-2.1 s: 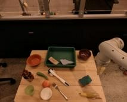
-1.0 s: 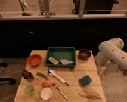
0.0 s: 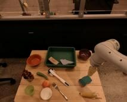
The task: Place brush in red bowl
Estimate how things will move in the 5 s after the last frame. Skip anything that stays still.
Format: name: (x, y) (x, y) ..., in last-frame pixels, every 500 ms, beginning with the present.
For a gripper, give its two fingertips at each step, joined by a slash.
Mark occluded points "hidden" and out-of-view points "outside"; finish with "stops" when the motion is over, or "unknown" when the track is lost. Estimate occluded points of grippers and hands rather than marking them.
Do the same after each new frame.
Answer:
robot's right gripper: (89, 75)/(89, 60) (79, 77)/(83, 64) (75, 78)/(80, 65) (75, 78)/(80, 65) (66, 81)/(72, 68) (60, 83)/(66, 70) (58, 83)/(64, 71) (57, 83)/(63, 71) (54, 83)/(61, 71) (53, 83)/(59, 71) (54, 82)/(58, 72)

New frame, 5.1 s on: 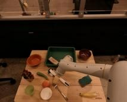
white dish brush: (58, 77) (58, 77) (58, 78) (58, 76) (58, 73) (54, 71) (51, 71) (50, 69) (48, 68) (46, 67) (44, 65)
metal fork: (60, 91) (57, 90) (54, 88) (57, 89) stops
robot's right gripper: (54, 82)/(58, 72) (55, 79)/(56, 75) (56, 78)/(56, 77) (55, 76)/(55, 75) (56, 72)/(56, 72) (51, 71)/(51, 70) (49, 71)/(50, 71) (49, 71)/(50, 71) (50, 71)/(50, 70) (44, 68)/(44, 67) (42, 66)/(43, 65)

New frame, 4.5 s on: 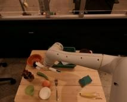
white dish brush: (46, 67) (44, 65) (42, 62) (40, 61) (40, 60) (39, 58) (37, 56) (37, 56) (37, 57) (36, 57) (34, 58)
robot's right gripper: (44, 68)/(44, 67) (42, 66)/(43, 65) (41, 62)/(41, 62) (39, 61)/(39, 60) (39, 61)/(39, 60) (37, 58)/(37, 58) (34, 57)/(34, 56) (35, 58)/(35, 57) (35, 58)/(35, 58) (33, 58)/(33, 58) (31, 59)/(31, 58)

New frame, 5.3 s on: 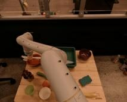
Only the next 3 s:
robot's right gripper: (31, 59)/(31, 59) (31, 60)/(31, 59) (31, 61)/(31, 58) (30, 64)/(31, 55) stops

